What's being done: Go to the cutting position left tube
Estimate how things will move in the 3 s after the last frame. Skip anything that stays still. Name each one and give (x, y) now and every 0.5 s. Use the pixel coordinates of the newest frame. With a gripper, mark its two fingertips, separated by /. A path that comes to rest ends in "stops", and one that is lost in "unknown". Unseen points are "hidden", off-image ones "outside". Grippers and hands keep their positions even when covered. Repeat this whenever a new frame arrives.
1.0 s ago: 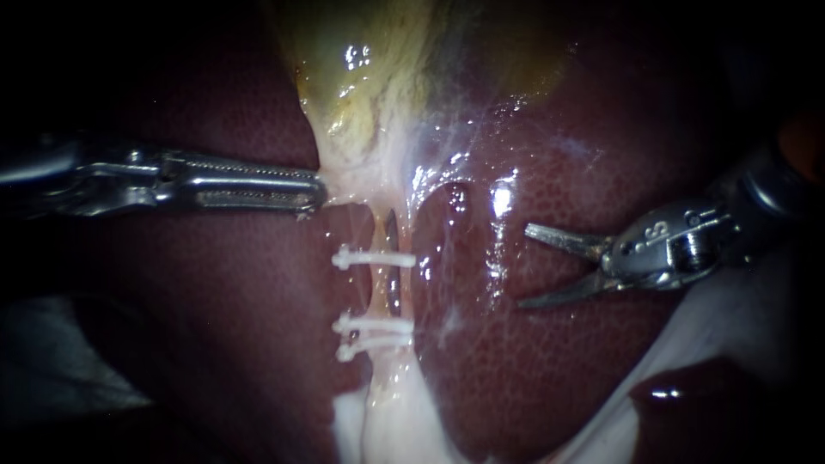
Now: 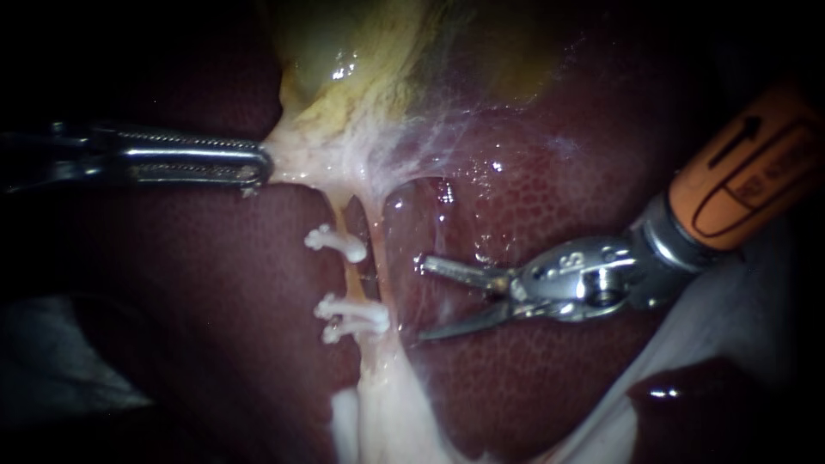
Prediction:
right gripper: (420, 262)/(410, 338) (394, 263)/(385, 332) (368, 265)/(361, 327) (331, 269)/(332, 331) (291, 268)/(297, 326) (263, 266)/(262, 324) (253, 269)/(250, 327)

